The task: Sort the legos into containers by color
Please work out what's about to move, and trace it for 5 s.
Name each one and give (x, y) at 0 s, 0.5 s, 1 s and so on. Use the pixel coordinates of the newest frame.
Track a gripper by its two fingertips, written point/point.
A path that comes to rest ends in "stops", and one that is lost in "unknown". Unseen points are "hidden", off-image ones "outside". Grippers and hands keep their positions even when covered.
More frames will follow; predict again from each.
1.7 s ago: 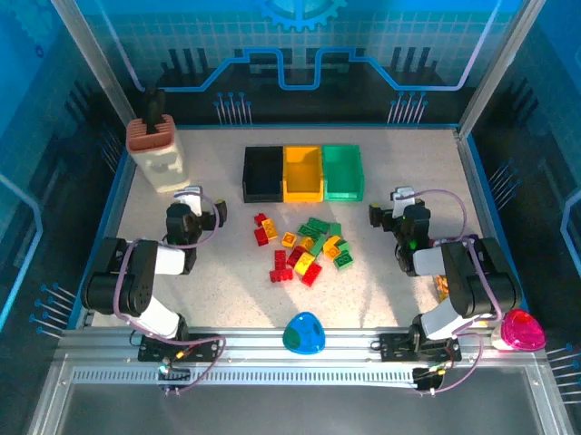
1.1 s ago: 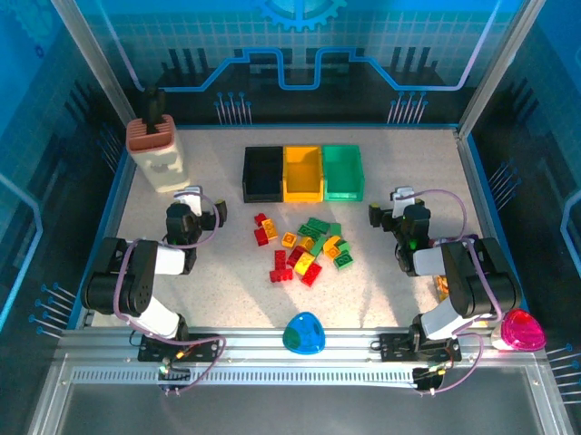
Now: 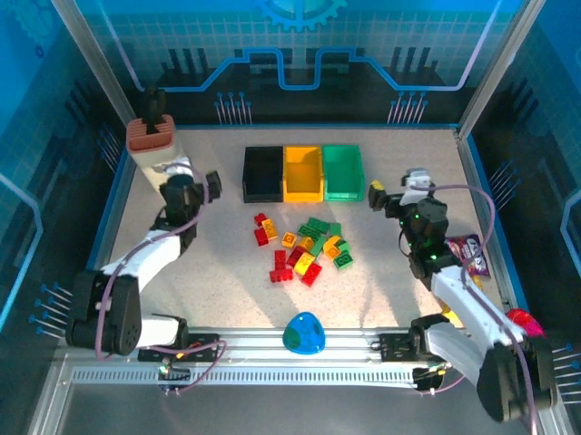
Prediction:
robot's left gripper: (177, 182)/(209, 175) (223, 211)/(250, 206) (243, 243)/(265, 240) (249, 240)/(268, 237) (252, 236)/(267, 234) (249, 239)/(261, 238) (241, 243)/(260, 240) (246, 240)/(267, 237) (250, 239)/(266, 237) (249, 240)/(263, 238) (252, 189)/(266, 186)
robot's right gripper: (377, 182)/(412, 179) (365, 198)/(394, 200) (352, 217)/(376, 216) (353, 219)/(376, 218) stops

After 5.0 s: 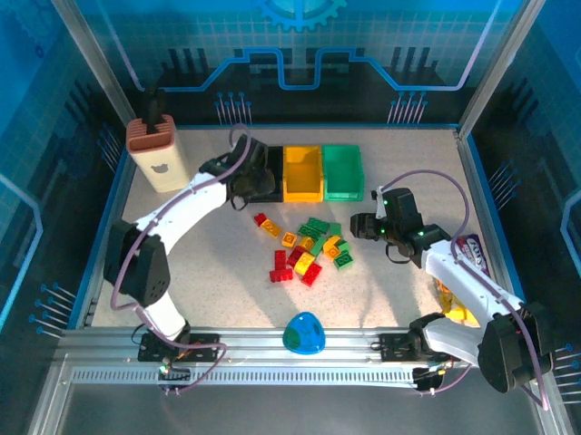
small yellow lego brick: (289, 239) (289, 239) (289, 239) (289, 239) hidden hidden hidden hidden hidden (301, 182) (301, 181)
robot's left gripper: (252, 187)/(266, 185) (245, 164)/(270, 160) (239, 193)/(261, 190) (232, 239)/(251, 236) (224, 248)/(242, 244) (222, 250)/(240, 246) (221, 251)/(239, 247) (220, 253)/(237, 249) (218, 255)/(235, 251) (221, 254)/(239, 251) (247, 251)/(266, 252)
robot's right gripper: (355, 222)/(376, 221) (357, 227)/(377, 226) (346, 233)/(367, 229) (314, 235)/(333, 225) (284, 240)/(301, 228) (282, 247)/(297, 236) (287, 243)/(294, 237) (294, 176)/(303, 171) (300, 166)/(309, 163) (293, 171)/(319, 162) (322, 198)/(344, 193)

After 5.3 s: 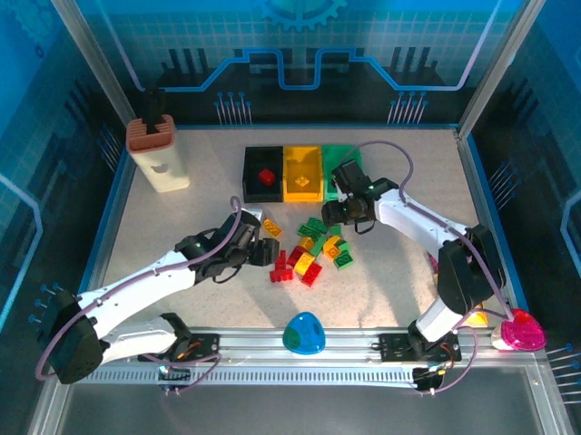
small green lego brick: (335, 229) (335, 229) hidden hidden hidden (344, 165) stops
robot's left gripper: (256, 245)/(275, 248) (253, 246)/(272, 248) (251, 248)/(270, 250) (250, 247)/(269, 249) (249, 248)/(268, 250) (246, 251)/(264, 252) (248, 255)/(268, 256) (261, 253)/(280, 255) (269, 265)/(288, 272) (275, 263)/(292, 272) (257, 267)/(275, 274)
robot's right gripper: (330, 218)/(349, 215) (328, 226)/(344, 225) (330, 230)/(344, 229) (336, 226)/(344, 225) (346, 164)/(354, 165) (342, 153)/(352, 153) (332, 168)/(362, 168) (338, 212)/(368, 211) (337, 224)/(366, 224) (338, 233)/(367, 234) (336, 233)/(365, 234)

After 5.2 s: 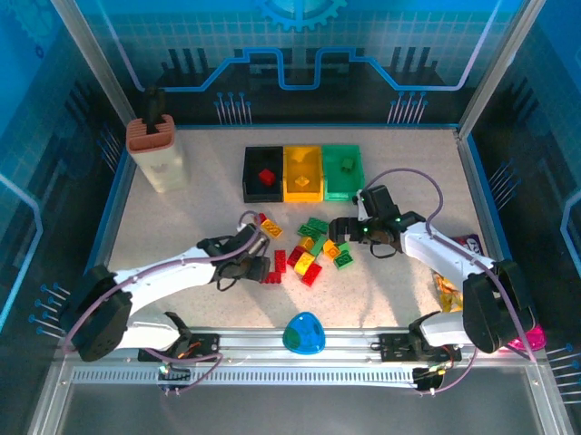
long red lego brick: (270, 277) hidden hidden hidden hidden hidden (259, 173) (263, 187) stops
robot's left gripper: (244, 264)/(262, 268) (246, 271)/(274, 274) (259, 275)/(287, 276) (258, 277)/(279, 278) (256, 260)/(276, 261) (248, 194)/(268, 190) (245, 166)/(273, 161) (235, 192)/(263, 187) (220, 237)/(242, 232) (210, 245)/(232, 239) (209, 246)/(231, 240)
robot's right gripper: (334, 232)/(363, 232) (334, 230)/(363, 230) (336, 231)/(366, 231) (337, 233)/(367, 233) (338, 233)/(367, 233) (339, 234)/(369, 234) (342, 240)/(372, 240) (322, 240)/(351, 233) (285, 253)/(305, 243) (270, 262)/(288, 252) (267, 266)/(284, 255)

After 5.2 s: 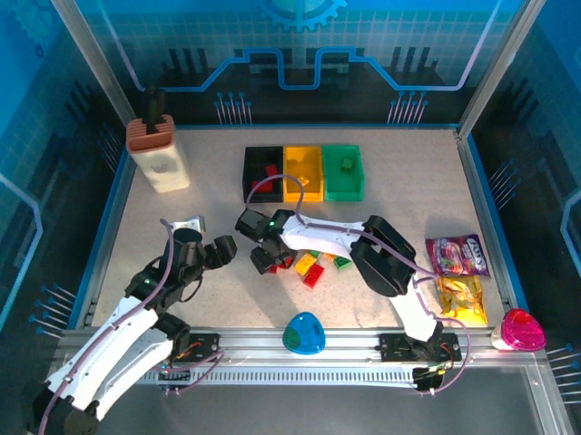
long red lego brick: (271, 263) (268, 264) (267, 257) (267, 206) (260, 180) (256, 181) (256, 180) (256, 180) hidden hidden (256, 180)
robot's left gripper: (208, 247)/(230, 241) (208, 247)/(230, 241) (206, 247)/(228, 241) (204, 248)/(226, 242) (206, 250)/(228, 244) (216, 249)/(240, 244) (238, 232)/(261, 227) (246, 219)/(265, 213) (249, 222)/(266, 216) (253, 221)/(262, 217) (256, 191)/(265, 188)
robot's right gripper: (265, 266)/(283, 255) (260, 269)/(278, 257) (261, 266)/(270, 260) (265, 204)/(274, 201) (255, 173)/(265, 170) (253, 170)/(280, 160) (292, 186)/(318, 178) (316, 199)/(340, 195) (323, 204)/(346, 201) (327, 208)/(349, 206) (332, 217)/(353, 216)

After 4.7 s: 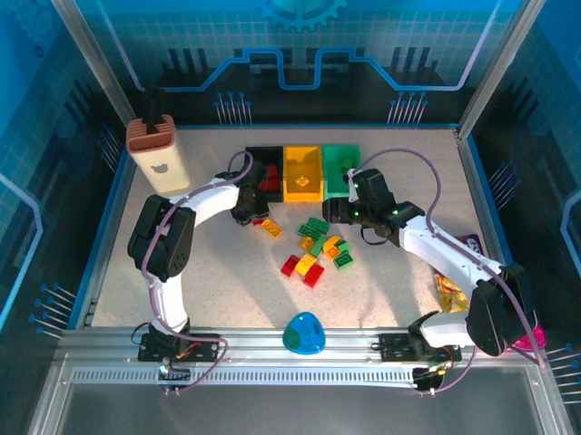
small red lego brick: (257, 219) hidden (259, 169) hidden (259, 169) stops
bright yellow lego brick: (306, 264) (306, 264) (306, 264) (306, 264) (306, 264) hidden hidden hidden hidden (303, 173) (307, 175)
robot's left gripper: (252, 220)/(261, 217) (261, 169)/(270, 166) (257, 160)/(284, 154) (273, 202)/(295, 205) (299, 247)/(315, 257) (298, 260)/(310, 269) (301, 257)/(308, 262) (295, 185)/(302, 187) (293, 153)/(307, 155) (269, 153)/(298, 157) (247, 185)/(273, 188)
robot's right gripper: (327, 208)/(349, 206) (337, 228)/(359, 227) (342, 240)/(365, 239) (340, 248)/(361, 245) (348, 242)/(368, 242) (354, 245)/(374, 246) (357, 246)/(376, 248) (357, 248)/(376, 249) (359, 248)/(378, 250) (349, 250)/(375, 250) (332, 258)/(357, 252)

